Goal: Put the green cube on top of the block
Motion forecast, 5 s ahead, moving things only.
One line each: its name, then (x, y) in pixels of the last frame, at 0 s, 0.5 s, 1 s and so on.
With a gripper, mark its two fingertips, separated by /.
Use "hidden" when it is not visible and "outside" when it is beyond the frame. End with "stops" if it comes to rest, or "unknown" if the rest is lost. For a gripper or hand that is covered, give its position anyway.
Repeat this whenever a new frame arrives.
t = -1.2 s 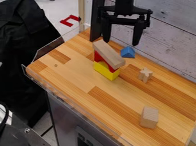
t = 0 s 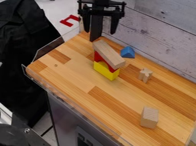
green cube: hidden hidden hidden hidden hidden hidden hidden hidden hidden (93, 42) (94, 31)
black robot gripper: (87, 32)/(112, 34) (73, 34)/(97, 37) (74, 41)/(98, 41) (77, 41)/(99, 39) (80, 40)/(101, 37) (86, 41)/(107, 38) (91, 45)/(112, 43) (91, 52)/(110, 50) (91, 55)/(106, 52) (86, 49)/(101, 47) (86, 38)/(102, 37)

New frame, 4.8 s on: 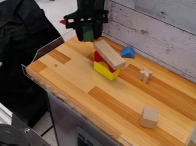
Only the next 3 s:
green cube: (88, 34) (102, 27) (120, 33) (121, 38) (115, 38) (109, 42) (108, 44)
black robot gripper: (81, 41)/(97, 39) (93, 34)/(110, 35) (109, 39)/(129, 42) (110, 43)/(129, 47) (105, 42)/(122, 46) (99, 47)/(117, 50) (98, 48)/(116, 52)

